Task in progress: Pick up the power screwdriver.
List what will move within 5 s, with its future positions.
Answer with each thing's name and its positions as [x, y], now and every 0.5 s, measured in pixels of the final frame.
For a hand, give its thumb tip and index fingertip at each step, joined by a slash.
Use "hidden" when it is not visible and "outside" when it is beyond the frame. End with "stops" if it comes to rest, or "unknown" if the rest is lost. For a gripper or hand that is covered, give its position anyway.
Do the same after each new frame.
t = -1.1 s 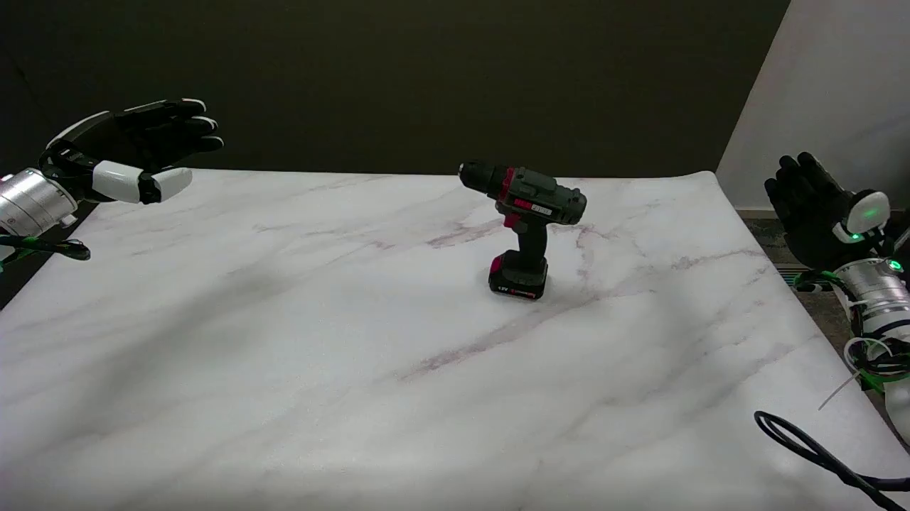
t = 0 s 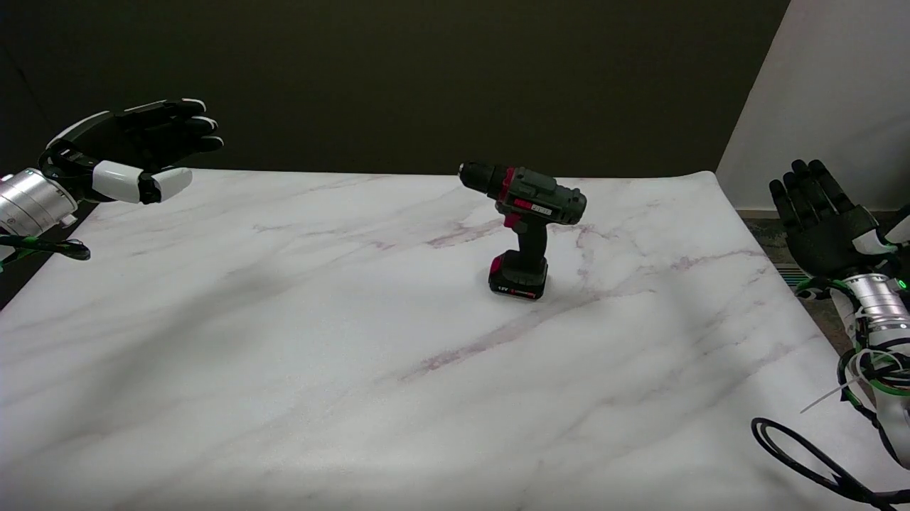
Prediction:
right robot hand: [909, 212]/[816, 162] [833, 204]/[729, 160] [728, 201]/[642, 165] [665, 216]/[585, 177] [622, 231]/[553, 185] [596, 242]/[549, 189] [575, 255]/[548, 195] [552, 260]/[540, 200] [539, 259]/[533, 204] [526, 258]/[526, 208] [513, 257]/[519, 212]

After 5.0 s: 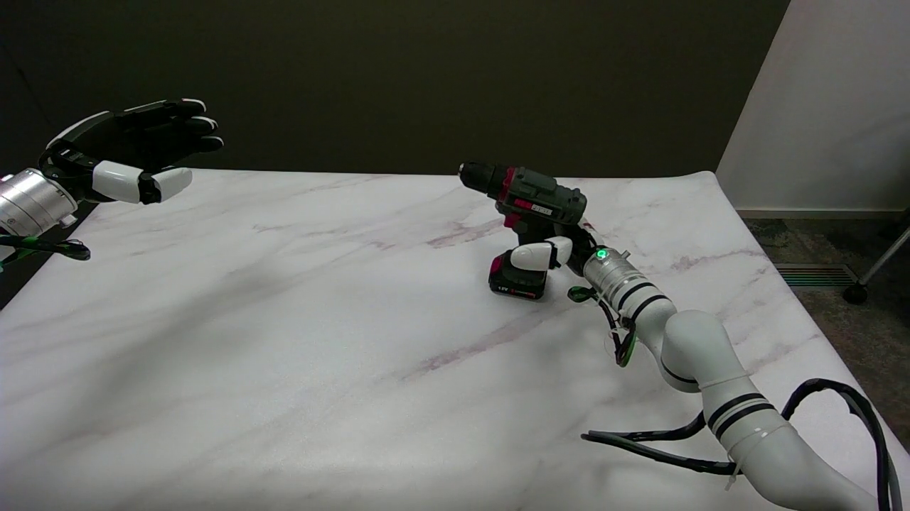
black and red power screwdriver: [526, 227] [526, 227] [526, 227] [528, 229] [533, 232] [537, 235] [540, 235] [543, 233] [546, 220] [556, 203] [569, 185]
right robot hand: [513, 257]/[519, 212] [505, 254]/[508, 217] [495, 250]/[502, 221] [488, 246]/[503, 219] [487, 243]/[504, 217] [491, 244]/[508, 220] [497, 239]/[513, 220] [502, 230]/[518, 217] [507, 216]/[521, 204] [518, 195]/[529, 186] [533, 169]/[541, 165]

